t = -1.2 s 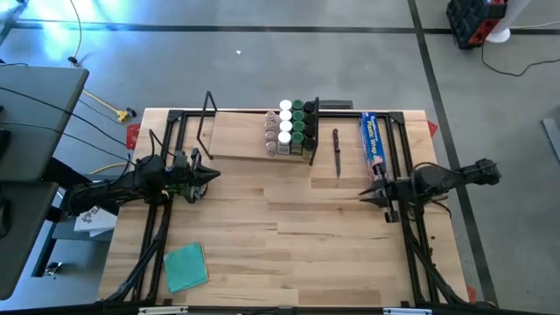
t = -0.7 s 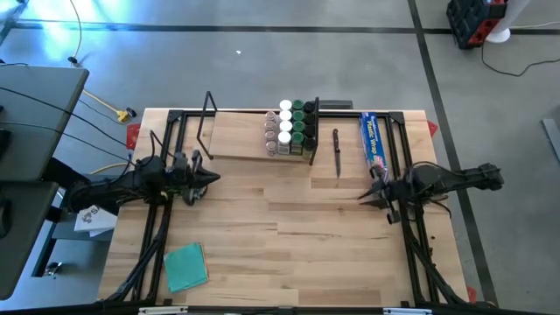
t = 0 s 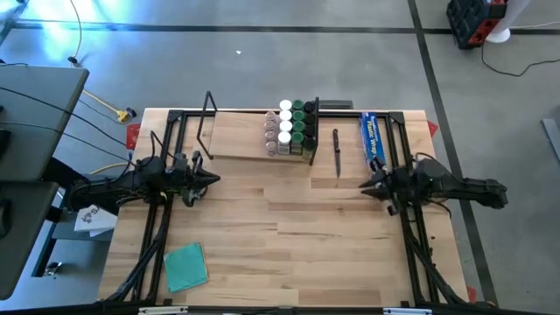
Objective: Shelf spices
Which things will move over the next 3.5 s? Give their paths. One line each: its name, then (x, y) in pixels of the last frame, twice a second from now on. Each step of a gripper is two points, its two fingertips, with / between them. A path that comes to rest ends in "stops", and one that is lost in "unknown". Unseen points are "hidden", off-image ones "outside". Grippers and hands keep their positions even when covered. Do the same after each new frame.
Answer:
robot's left gripper: (220, 178)/(220, 179) (220, 178)/(220, 179) (220, 183)/(220, 184) (218, 191)/(218, 191) stops
robot's right gripper: (362, 192)/(360, 188) (352, 184)/(351, 180) stops

